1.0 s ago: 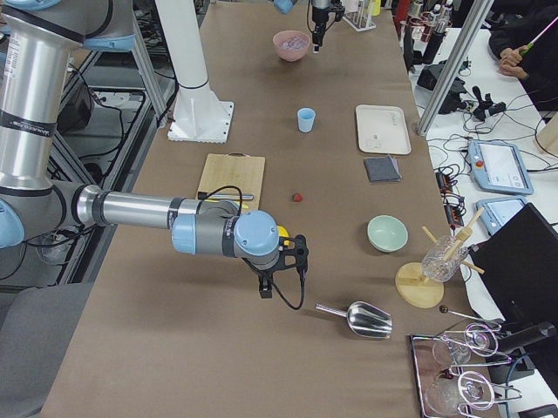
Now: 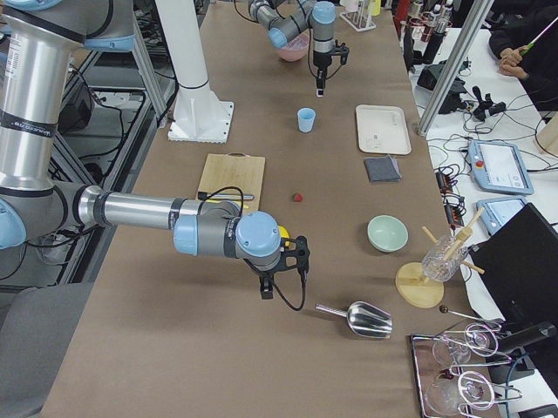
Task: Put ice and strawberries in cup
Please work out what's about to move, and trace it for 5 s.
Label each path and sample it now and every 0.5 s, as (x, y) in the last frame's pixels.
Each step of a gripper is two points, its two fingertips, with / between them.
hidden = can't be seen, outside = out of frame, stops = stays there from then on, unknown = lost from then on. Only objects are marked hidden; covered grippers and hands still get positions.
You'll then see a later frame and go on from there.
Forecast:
clear ice cube: (320, 94) (314, 104) (310, 110) (307, 110) (305, 110) hidden hidden hidden hidden hidden hidden
robot's left gripper: (322, 92)/(320, 98) (315, 105)/(314, 111) (310, 108)/(309, 115) (308, 107)/(306, 115) (308, 98)/(305, 106) (318, 73)/(315, 82) (324, 55)/(320, 64) (322, 50)/(319, 59) stops
robot's right gripper: (268, 258)/(269, 290) (267, 258)/(268, 290) (266, 259)/(267, 291) (267, 258)/(267, 290) (285, 242)/(285, 273) (327, 183)/(324, 207) (314, 165)/(312, 183) (307, 180)/(306, 199) (304, 188)/(302, 203) (300, 192)/(299, 205) (299, 195)/(298, 201)

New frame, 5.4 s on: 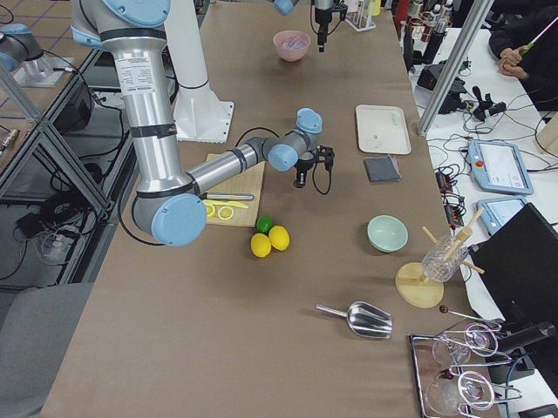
red strawberry: (298, 185) (301, 156) (303, 128) (305, 108) (305, 111) hidden hidden hidden hidden hidden hidden
robot's left gripper: (324, 47)/(321, 55) (328, 37)/(325, 46) (330, 30)/(326, 39) (331, 30)/(327, 39) (331, 29)/(327, 39) (330, 26)/(326, 35) (337, 3)/(333, 13) outside outside outside outside
robot's right gripper: (299, 182)/(299, 189) (304, 140)/(304, 146) (306, 111)/(305, 117) (307, 105)/(306, 110) (307, 105)/(306, 114) (312, 106)/(309, 122) (331, 137)/(331, 156) (335, 197)/(342, 221) (312, 239)/(319, 268) (307, 246)/(313, 276) (305, 248)/(312, 278)

